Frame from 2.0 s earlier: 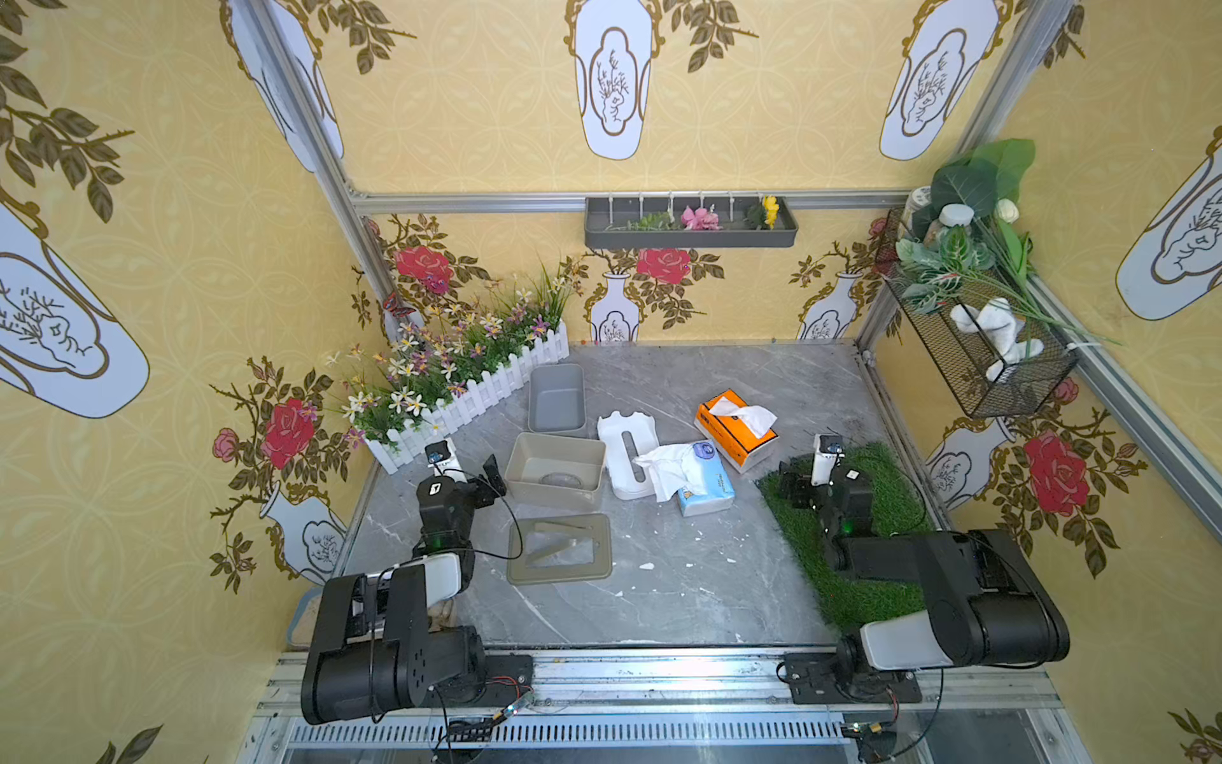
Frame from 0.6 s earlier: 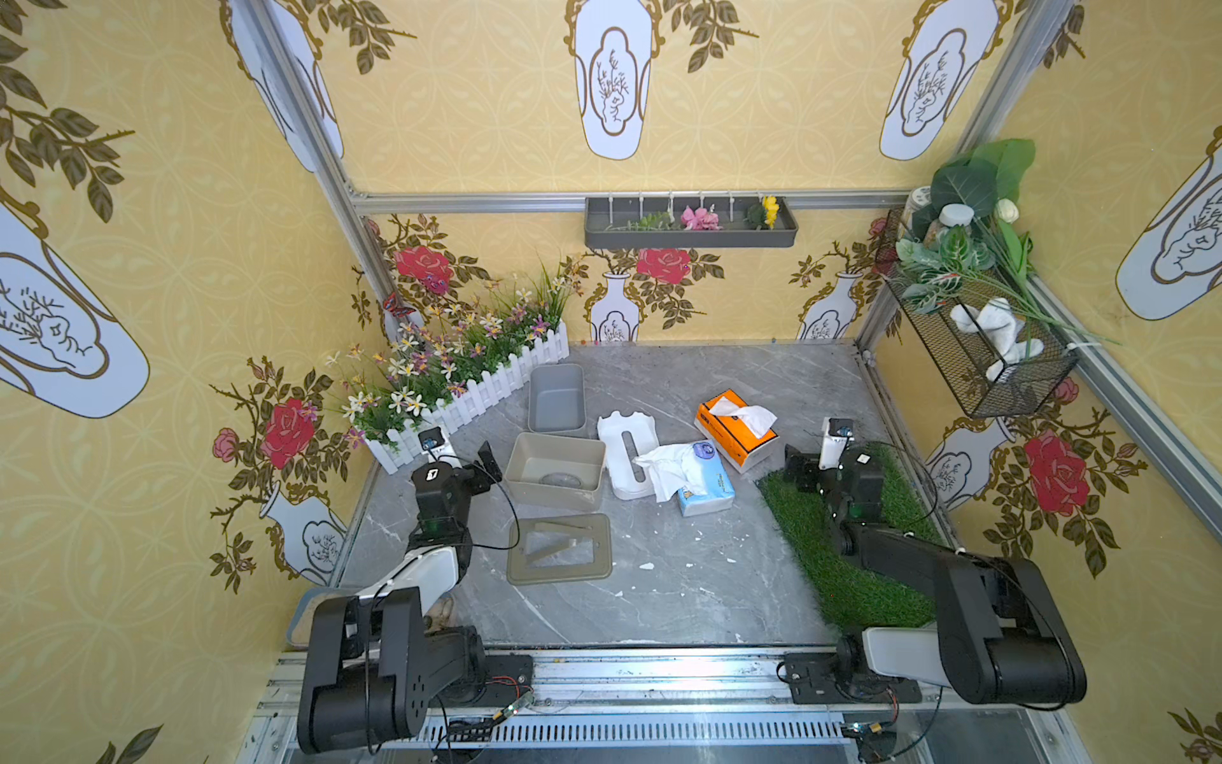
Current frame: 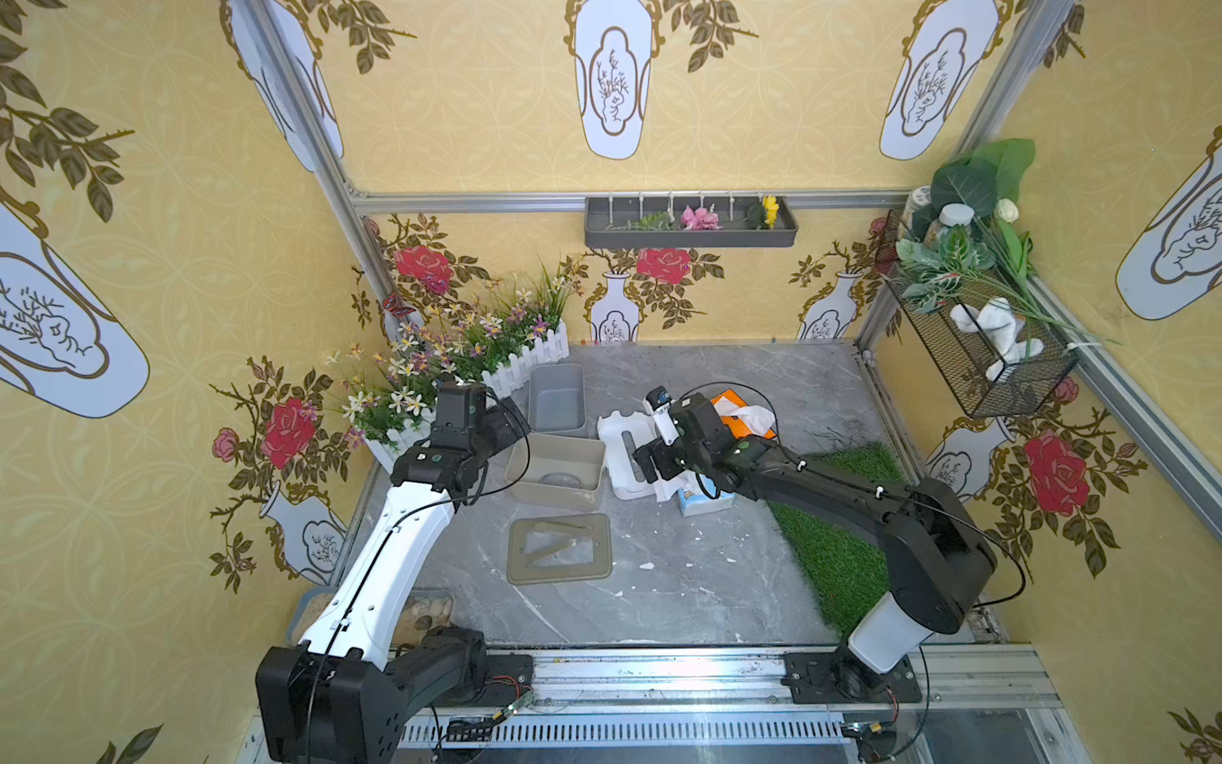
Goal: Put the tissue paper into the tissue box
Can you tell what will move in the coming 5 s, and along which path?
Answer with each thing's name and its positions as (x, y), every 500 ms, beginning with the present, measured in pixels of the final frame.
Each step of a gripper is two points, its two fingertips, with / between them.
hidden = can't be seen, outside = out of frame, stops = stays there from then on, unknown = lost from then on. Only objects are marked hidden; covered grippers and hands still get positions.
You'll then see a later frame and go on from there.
beige tissue box: (556, 470) (556, 470) (556, 470) (561, 468) (571, 479) (584, 491) (589, 505) (584, 511) (588, 500) stops
olive slotted lid: (559, 548) (559, 548) (557, 548) (559, 554) (567, 567) (567, 568) (558, 578) (542, 594) stops
left gripper: (510, 399)/(529, 428) (535, 453)/(519, 478) (535, 462)/(508, 491) (531, 464)/(506, 487) (533, 466)/(516, 479) (552, 468)/(537, 477) (563, 473)/(550, 478) (568, 475)/(554, 479) (577, 463)/(563, 467) (577, 450)/(561, 454) (577, 443)/(562, 448)
right gripper: (634, 451)/(647, 481) (598, 539)/(622, 560) (577, 544)/(607, 562) (586, 548)/(617, 569) (611, 562)/(642, 586) (631, 528)/(657, 555) (654, 494)/(673, 524) (693, 468)/(704, 500) (734, 467)/(741, 495) (731, 478)/(740, 497) (728, 478)/(736, 489)

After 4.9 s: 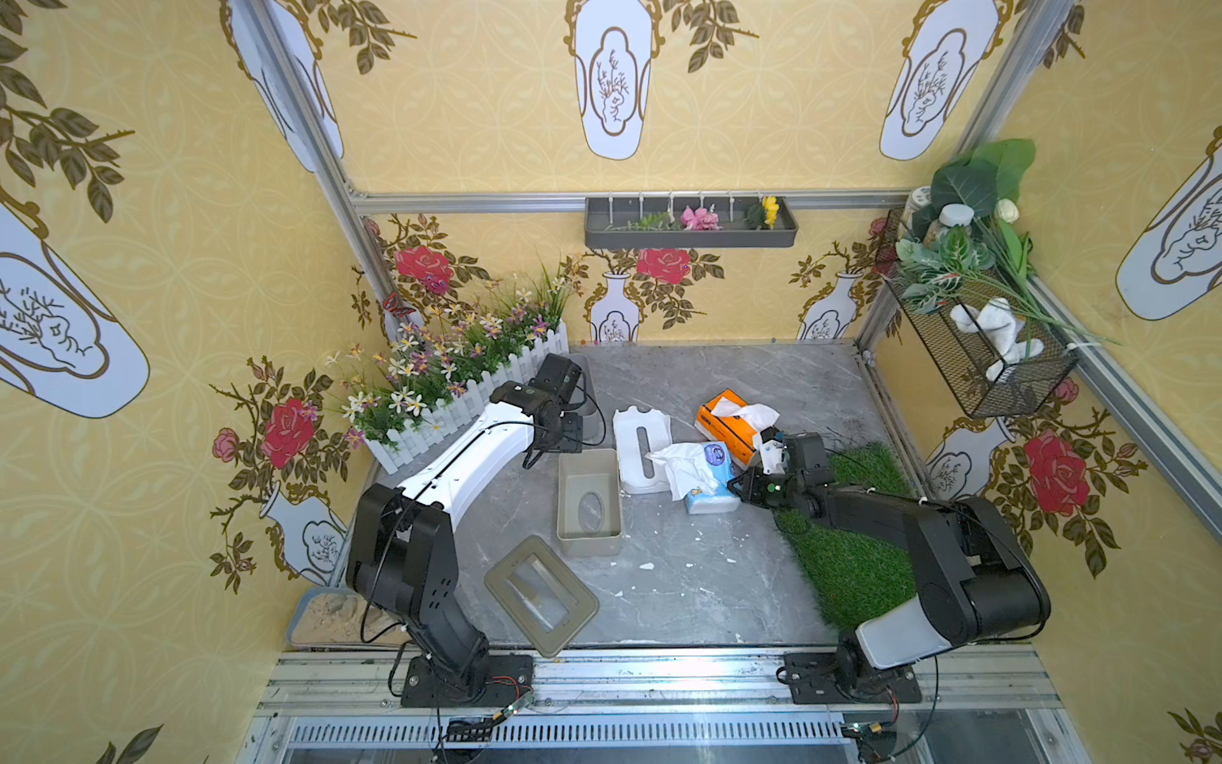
blue tissue pack: (705, 476) (693, 449) (659, 424) (631, 400) (619, 394) (606, 395) (600, 399) (601, 400) (602, 404) (600, 470) (555, 477)
left gripper: (577, 447)/(561, 451) (580, 420)/(569, 432) (577, 397)/(575, 418) (576, 404)/(569, 420) (583, 398)/(574, 414) (587, 390)/(580, 405) (587, 387)/(581, 400) (586, 390)/(582, 400) (586, 392)/(582, 402) (583, 458)/(577, 470) (567, 458)/(557, 475)
right gripper: (729, 481)/(737, 493) (722, 455)/(729, 464) (689, 434)/(697, 441) (655, 410)/(660, 417) (646, 407)/(652, 414) (629, 410)/(636, 418) (619, 416)/(627, 425) (622, 416)/(629, 437) (673, 409)/(675, 434) (708, 416)/(722, 440) (704, 434)/(730, 457)

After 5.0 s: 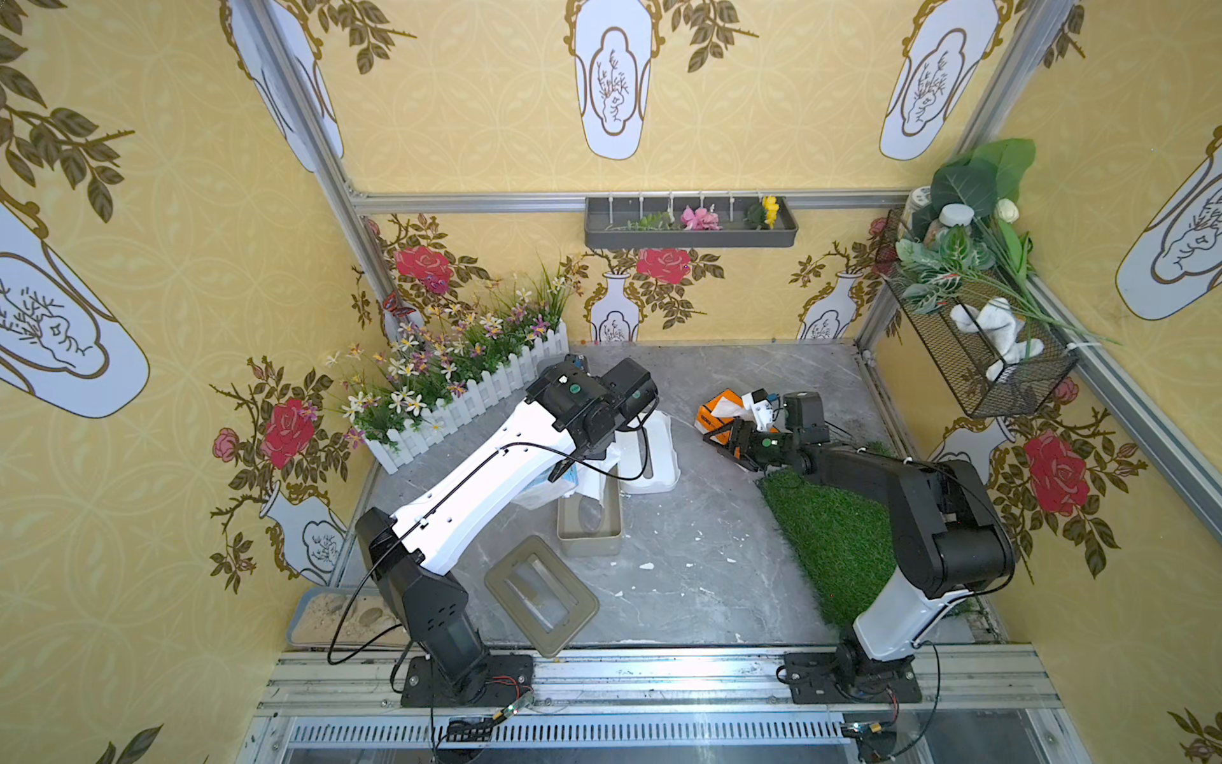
blue tissue pack: (554, 478) (565, 470) (564, 479) (570, 483) (580, 486) (585, 494) stops
left gripper: (565, 458)/(556, 476) (586, 454)/(576, 470) (595, 464)/(584, 477) (606, 470)/(595, 483) (617, 476)/(608, 488) (628, 484)/(619, 497) (620, 438)/(624, 478) (567, 462)/(545, 497) (558, 480)/(523, 507) (555, 478)/(514, 510) (548, 510)/(512, 537)
right gripper: (705, 434)/(729, 456) (703, 440)/(731, 461) (703, 444)/(731, 465) (705, 448)/(733, 469) (708, 452)/(735, 473) (708, 453)/(735, 474) (699, 448)/(725, 471) (629, 475)/(648, 494) (593, 492)/(611, 511) (591, 496)/(609, 517) (595, 485)/(612, 507)

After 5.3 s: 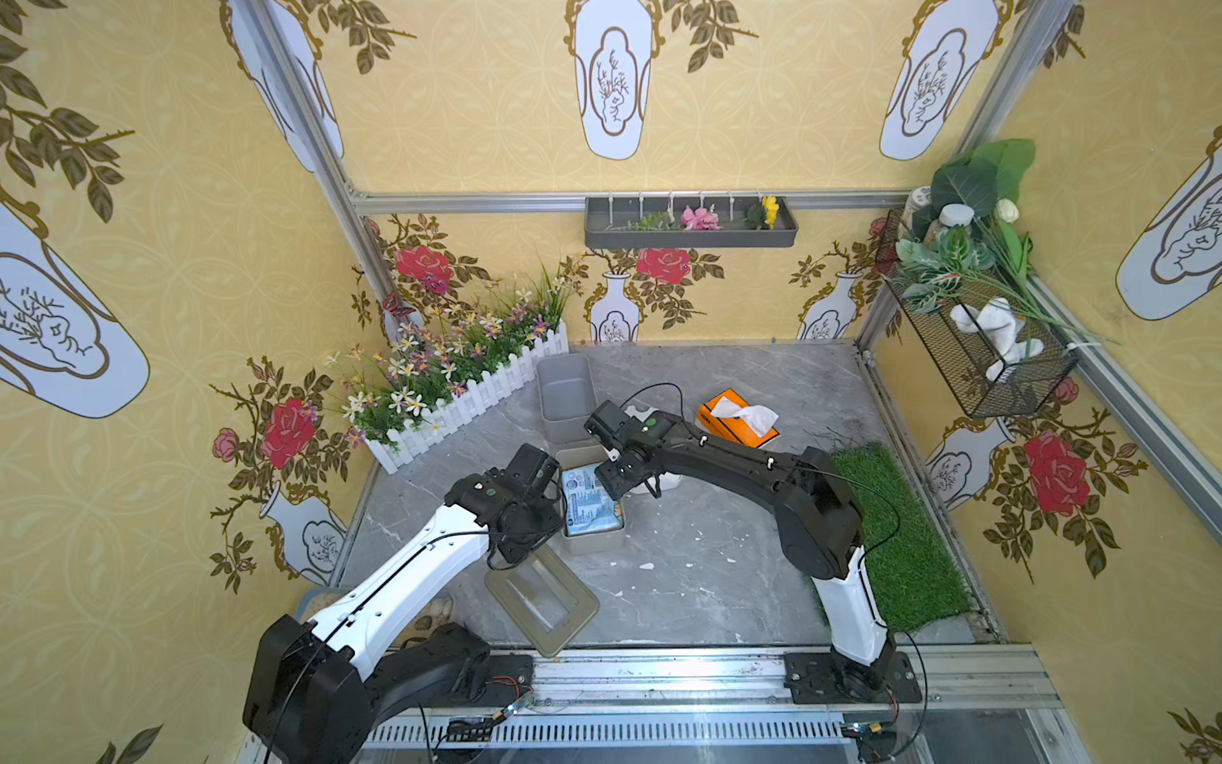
olive slotted lid: (542, 594) (542, 594) (542, 594) (543, 593) (541, 579) (535, 558) (574, 491) (645, 422) (679, 381) (689, 348) (699, 350)
left gripper: (544, 535)/(512, 558) (550, 550)/(519, 569) (546, 563)/(522, 579) (539, 571)/(525, 583) (530, 564)/(520, 573) (519, 548)/(508, 556) (561, 484)/(551, 495) (636, 415)/(628, 427) (667, 376)/(660, 388) (672, 348)/(666, 359) (682, 346)/(676, 355)
right gripper: (598, 476)/(615, 499) (600, 459)/(615, 482) (598, 452)/(613, 476) (601, 440)/(616, 465) (614, 433)/(625, 457) (628, 432)/(636, 455) (640, 426)/(654, 445) (674, 426)/(683, 452) (698, 412)/(699, 443) (710, 392)/(705, 416) (720, 371)/(720, 397)

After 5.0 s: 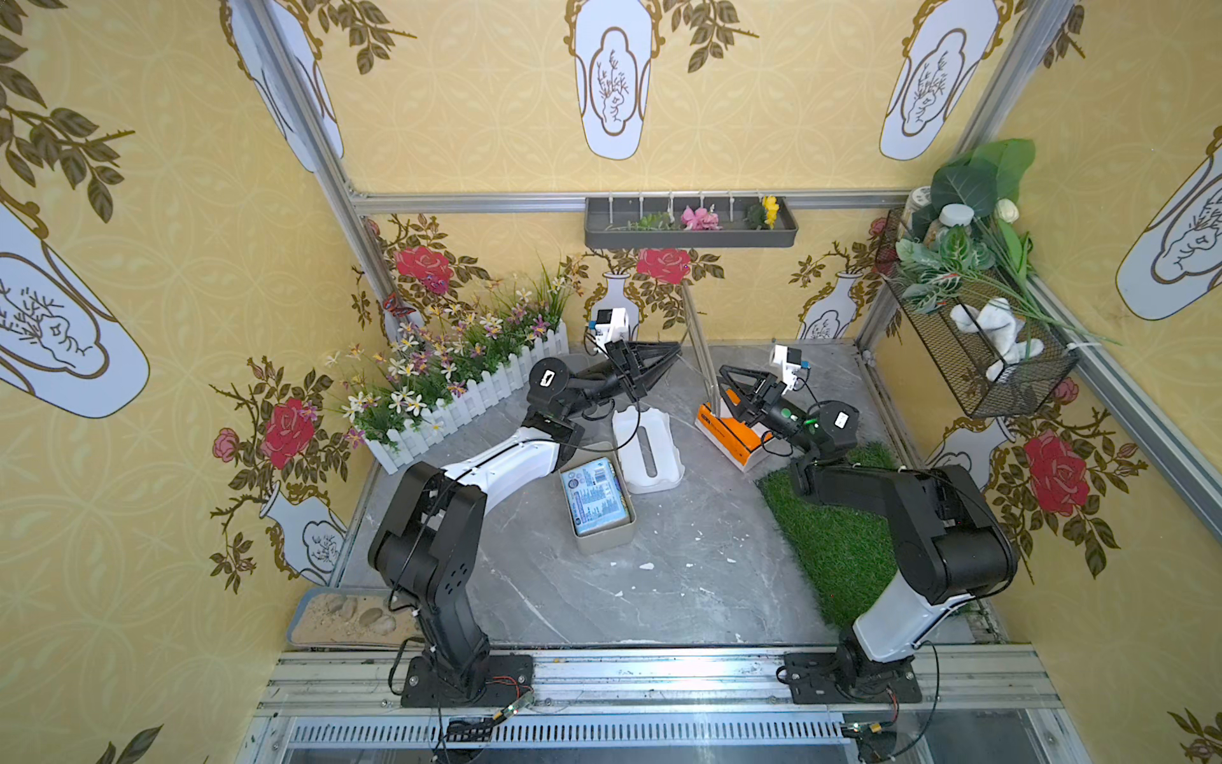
olive slotted lid: (699, 350) (708, 338) (708, 334) (709, 345) (698, 350) (691, 356) (657, 393) (601, 463) (598, 492) (597, 481) (590, 479)
left gripper: (682, 346)/(676, 355) (691, 338)/(687, 348) (695, 340)/(691, 350) (687, 342)/(684, 351) (678, 344)/(675, 362) (648, 346)/(645, 378) (584, 362)/(586, 395) (542, 402)/(551, 427) (541, 430)/(552, 461) (545, 434)/(556, 465) (550, 439)/(559, 473)
right gripper: (720, 371)/(720, 397) (724, 361)/(727, 392) (716, 355)/(722, 378) (717, 358)/(721, 368) (716, 360)/(720, 369) (714, 364)/(718, 371) (683, 391)/(687, 399) (629, 447)/(635, 455) (626, 476)/(631, 483) (623, 468)/(629, 476) (617, 470)/(622, 479)

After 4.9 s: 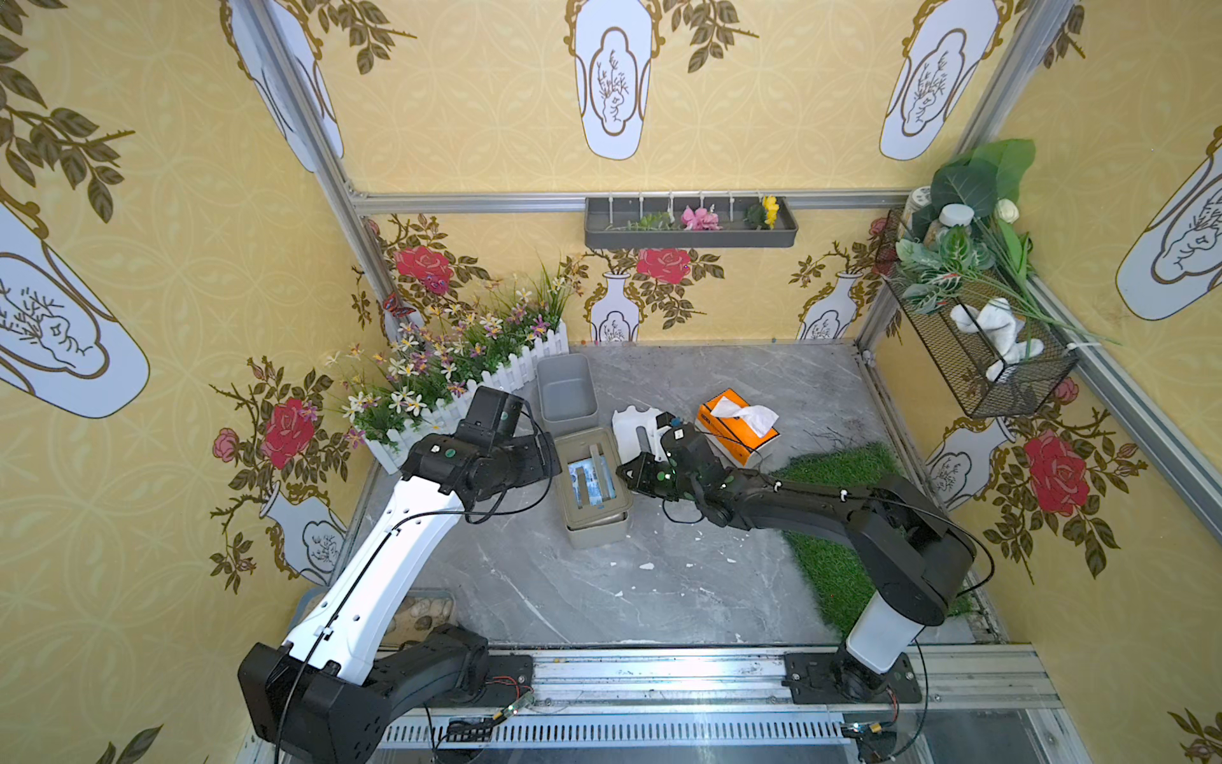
left gripper: (550, 437)/(559, 470) (553, 448)/(561, 482) (560, 462)/(564, 494) (566, 470)/(567, 501) (567, 466)/(567, 495) (569, 476)/(569, 502) (565, 461)/(566, 487) (572, 465)/(569, 485) (585, 480)/(576, 491) (592, 484)/(582, 496) (594, 489)/(582, 502)
right gripper: (617, 468)/(622, 478) (616, 476)/(621, 486) (614, 479)/(620, 489) (612, 478)/(618, 489) (611, 478)/(617, 491) (605, 485)/(611, 497) (598, 485)/(606, 498) (597, 486)/(603, 499) (598, 487)/(604, 501) (601, 489)/(609, 504) (611, 489)/(621, 504)

